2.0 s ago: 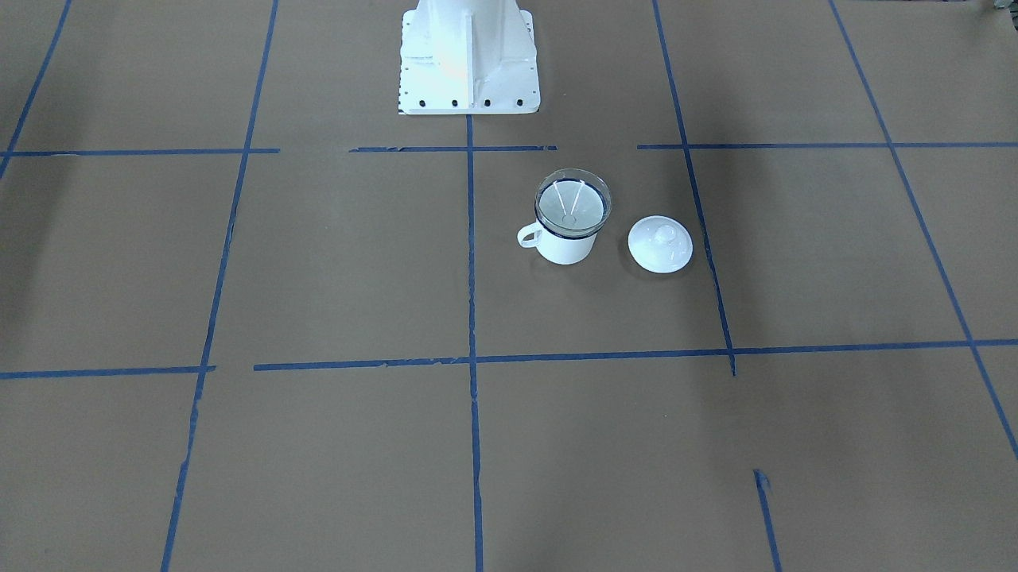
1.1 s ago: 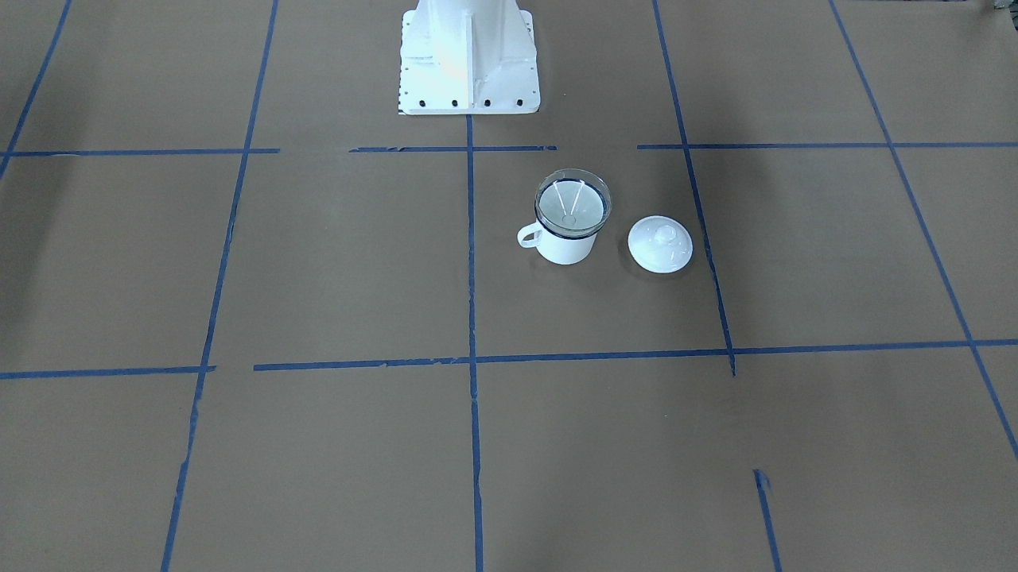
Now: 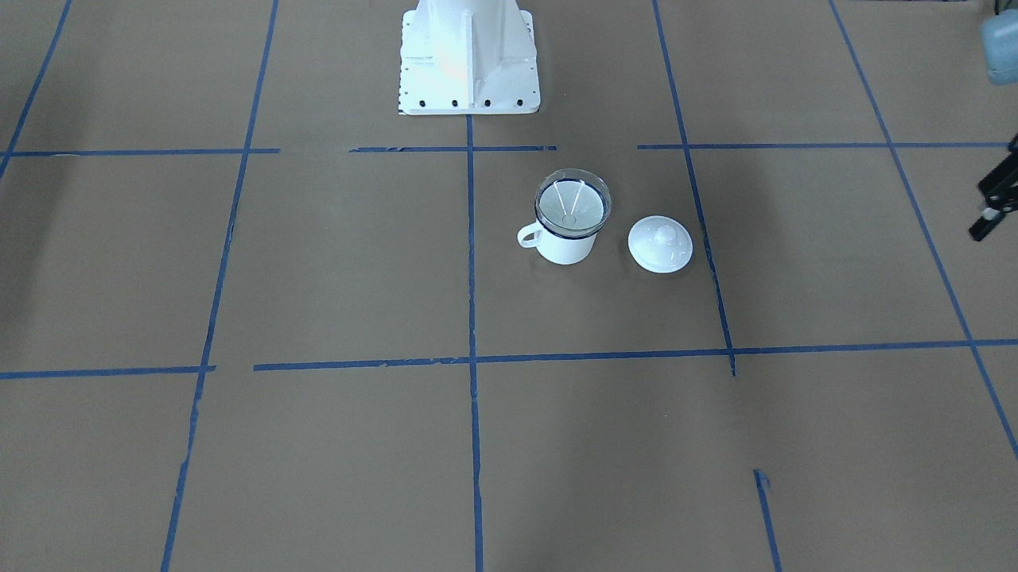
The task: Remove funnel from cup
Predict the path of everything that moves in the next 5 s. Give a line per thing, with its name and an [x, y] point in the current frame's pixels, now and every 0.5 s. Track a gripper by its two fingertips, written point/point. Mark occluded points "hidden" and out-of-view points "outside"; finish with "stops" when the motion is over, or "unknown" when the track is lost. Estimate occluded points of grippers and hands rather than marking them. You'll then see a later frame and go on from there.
clear plastic funnel: [573, 207] [573, 207] [573, 207] [573, 207] [573, 207] [573, 207] [575, 206] [596, 201] [613, 205] [607, 258] [641, 358]
robot's left gripper: outside/[978, 238] [812, 250]/[751, 237] [613, 206]/[554, 209] [562, 197]/[505, 206] [563, 206]/[513, 215] [560, 210]/[519, 217] [540, 212]/[537, 213] [556, 188]/[553, 188] [578, 211]/[576, 212] [600, 333]/[598, 334] [646, 420]/[646, 421]

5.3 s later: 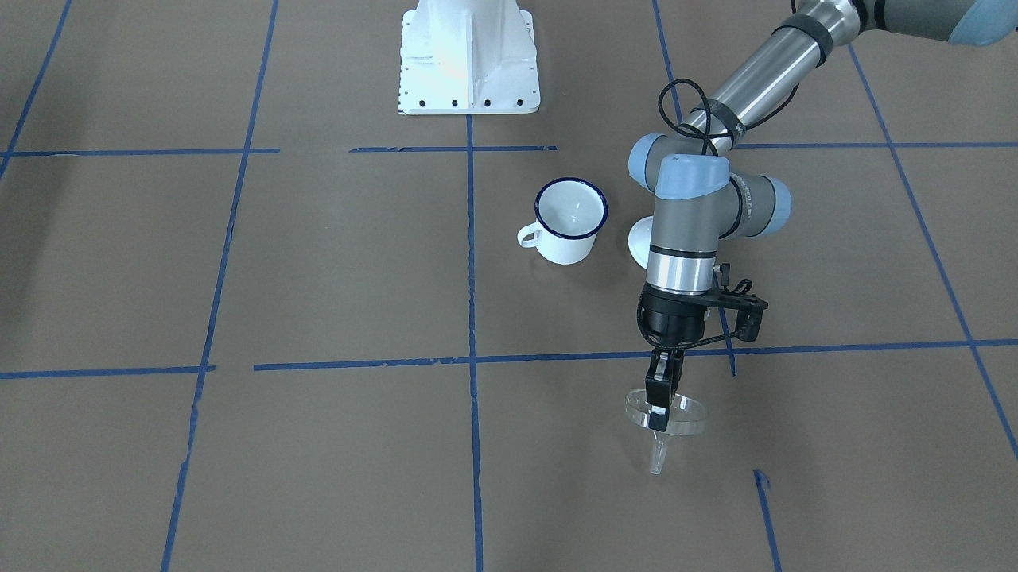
robot's left gripper: [661, 432]/[660, 433] [670, 427]/[662, 441] [671, 395]/[636, 415] [707, 293]/[644, 298] [763, 212]/[694, 214] [748, 216]/[688, 217] [707, 239]/[654, 236] [697, 237]/[646, 235] [683, 239]/[652, 238] stops

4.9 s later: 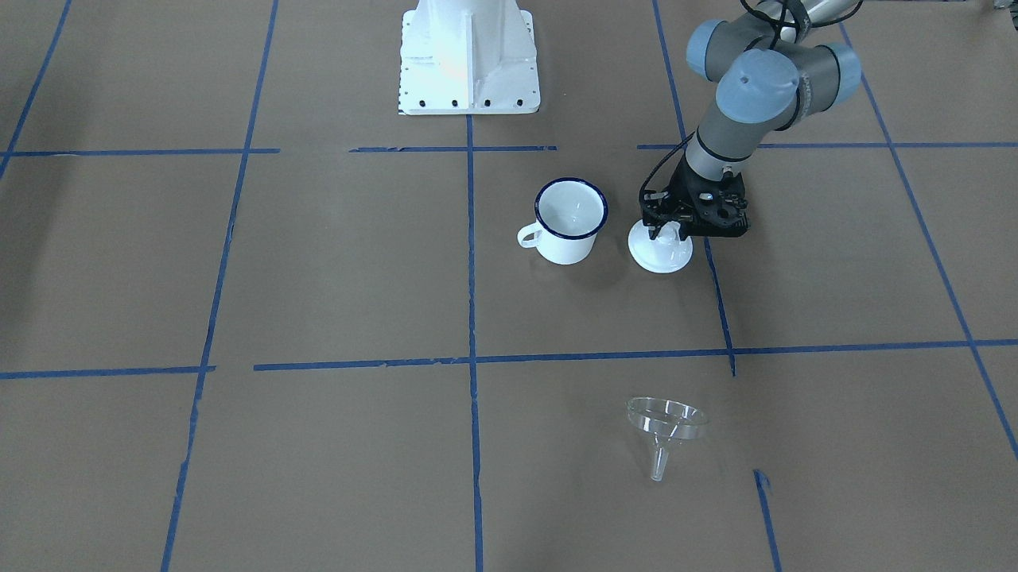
white round lid: [660, 243] [660, 243] [659, 234] [632, 223] [598, 210] [563, 197] [565, 200] stops
robot's left gripper: [679, 239]/[651, 237] [677, 238]/[651, 237] [673, 233]/[653, 232] [687, 190]/[665, 190] [628, 154]/[604, 157] [576, 184]/[554, 188] [580, 196]/[559, 201] [585, 194]/[564, 198] stops

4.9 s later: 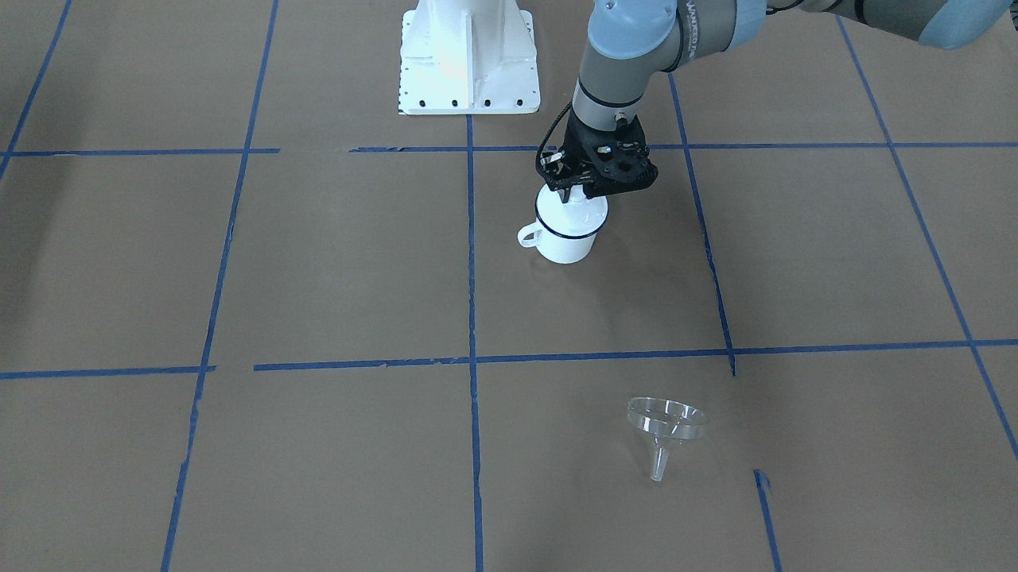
robot's left gripper: [585, 197]/[563, 200] [605, 182]/[549, 187] [698, 196]/[634, 192] [915, 214]/[848, 212] outside/[1014, 205] outside outside outside stops

